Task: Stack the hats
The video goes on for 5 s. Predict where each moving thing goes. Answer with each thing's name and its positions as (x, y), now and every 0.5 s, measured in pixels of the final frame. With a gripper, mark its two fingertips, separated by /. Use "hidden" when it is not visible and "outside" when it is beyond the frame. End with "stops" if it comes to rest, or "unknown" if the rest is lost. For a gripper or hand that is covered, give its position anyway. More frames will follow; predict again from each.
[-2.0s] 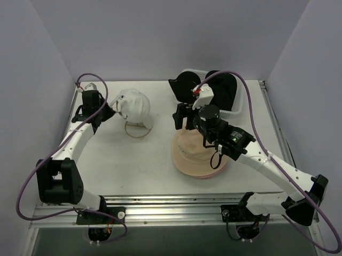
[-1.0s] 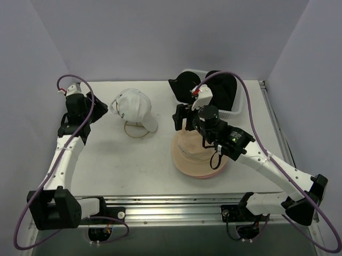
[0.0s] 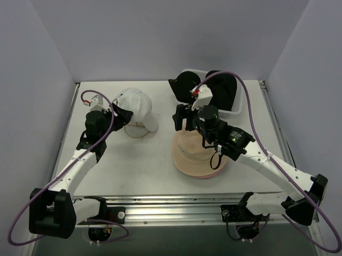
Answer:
robot's left gripper: (123, 117)/(132, 112) (128, 116)/(128, 116) (123, 119)/(127, 116) (102, 110)/(112, 103) (102, 115)/(109, 108) (105, 109)/(112, 104) (105, 115)/(113, 109) (98, 114)/(109, 104) (119, 111)/(134, 105) (130, 123)/(148, 124) (125, 128)/(143, 128)
robot's right gripper: (173, 116)/(191, 112) (173, 116)/(191, 112) (173, 116)/(191, 112) (169, 112)/(186, 107) (163, 106)/(181, 101) (161, 107)/(179, 101) (159, 93)/(177, 88) (175, 84)/(191, 81) (176, 88)/(191, 84) (179, 91)/(191, 87) (180, 89)/(187, 86)

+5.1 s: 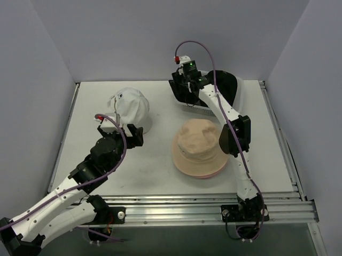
black baseball cap: (185, 87) (185, 87) (185, 87) (185, 87) (185, 87) (186, 87) (186, 87) (185, 84) (179, 76) (160, 89) (160, 101)
robot's left gripper: (123, 128)/(141, 127) (118, 127)/(137, 127) (118, 127)/(137, 126) (117, 127)/(136, 126) (116, 127)/(135, 126) (116, 127)/(135, 126) (116, 127)/(134, 126) (115, 128)/(134, 126) (120, 120)/(138, 119) (127, 104)/(145, 105) (137, 107)/(155, 110)
robot's right gripper: (177, 90)/(187, 86) (176, 92)/(186, 88) (180, 93)/(182, 92) (181, 86)/(182, 85) (175, 75)/(182, 72) (173, 95)/(181, 90) (179, 96)/(180, 95) (185, 73)/(186, 72) (184, 59)/(186, 58) (176, 67)/(178, 66) (164, 83)/(166, 82)

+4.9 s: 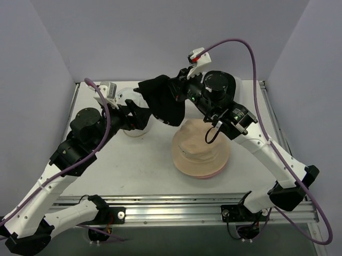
black baseball cap: (162, 100) (153, 103) (151, 102) (151, 101) (153, 103) (154, 105) (155, 93) (150, 90) (142, 100) (139, 103) (136, 102)
robot's left gripper: (133, 107)/(151, 109) (138, 108)/(155, 109) (135, 109)/(148, 109) (134, 109)/(146, 109) (130, 108)/(142, 108) (138, 109)/(146, 109) (135, 91)/(135, 91) (132, 93)/(132, 93) (126, 100)/(126, 100) (121, 101)/(121, 101) (117, 102)/(117, 102)
robot's right gripper: (166, 80)/(168, 79) (157, 85)/(159, 84) (158, 85)/(160, 84) (160, 84)/(162, 84) (160, 84)/(162, 84) (160, 85)/(162, 85) (167, 81)/(169, 81) (158, 75)/(160, 74) (151, 85)/(153, 85) (145, 87)/(147, 87) (140, 84)/(144, 82)

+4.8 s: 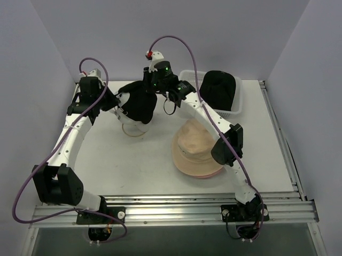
robot's left gripper: (119, 101)/(119, 101) (113, 104)/(117, 101) (111, 101)/(116, 98) (112, 100)/(116, 98) (112, 100)/(117, 97) (113, 97)/(118, 94) (114, 98)/(119, 95) (113, 98)/(118, 96) (112, 102)/(116, 100) (110, 102)/(113, 101) (109, 102)/(110, 102)
robot's right gripper: (142, 84)/(145, 83) (139, 84)/(145, 82) (139, 85)/(144, 84) (142, 86)/(143, 85) (142, 87)/(143, 86) (142, 87)/(143, 87) (142, 85)/(144, 84) (139, 85)/(140, 85) (136, 86)/(138, 85) (132, 84)/(134, 84) (128, 83)/(129, 82)

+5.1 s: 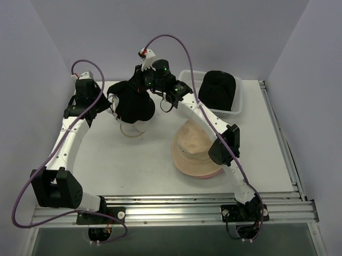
white baseball cap: (130, 110) (130, 110) (130, 110) (130, 110) (130, 110) (130, 110) (126, 109) (122, 108) stops
black baseball cap: (132, 102) (132, 103) (132, 105) (132, 105) (133, 105) (133, 106) (128, 106) (125, 107) stops
gold wire hat stand: (133, 125) (133, 125) (133, 125) (133, 125) (133, 125) (133, 125) (129, 124) (126, 122) stops
robot's left gripper: (108, 102)/(108, 102) (107, 103)/(107, 103) (109, 106)/(110, 105) (107, 107)/(111, 105) (106, 102)/(110, 99) (108, 103)/(111, 101) (104, 97)/(108, 95) (103, 101)/(109, 99) (98, 98)/(108, 95) (96, 96)/(105, 93) (99, 98)/(106, 96)
robot's right gripper: (127, 84)/(128, 83) (125, 85)/(130, 83) (131, 89)/(137, 87) (135, 85)/(142, 83) (140, 89)/(147, 86) (148, 87)/(155, 84) (140, 95)/(147, 92) (138, 96)/(144, 94) stops

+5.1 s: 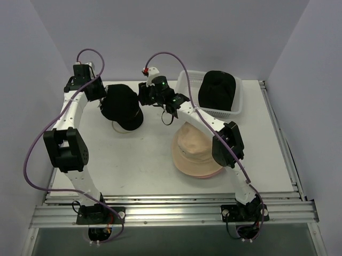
black bucket hat: (217, 91) (217, 91) (217, 91) (217, 91) (217, 91) (217, 91) (217, 91) (217, 91) (217, 91) (218, 82) (218, 69)
robot's left gripper: (100, 98)/(106, 96) (101, 97)/(107, 95) (101, 102)/(108, 100) (93, 103)/(104, 97) (92, 100)/(104, 94) (84, 99)/(99, 91) (83, 88)/(101, 80) (138, 100)/(156, 102) (149, 115)/(167, 118) (149, 113)/(166, 117) (152, 114)/(169, 118)
robot's right gripper: (138, 98)/(144, 96) (138, 102)/(145, 100) (138, 102)/(144, 100) (141, 101)/(147, 99) (147, 85)/(154, 82) (153, 90)/(160, 88) (174, 79)/(182, 77) (222, 75)/(230, 77) (220, 87)/(223, 87) (226, 68)/(228, 68) (234, 59)/(236, 59)

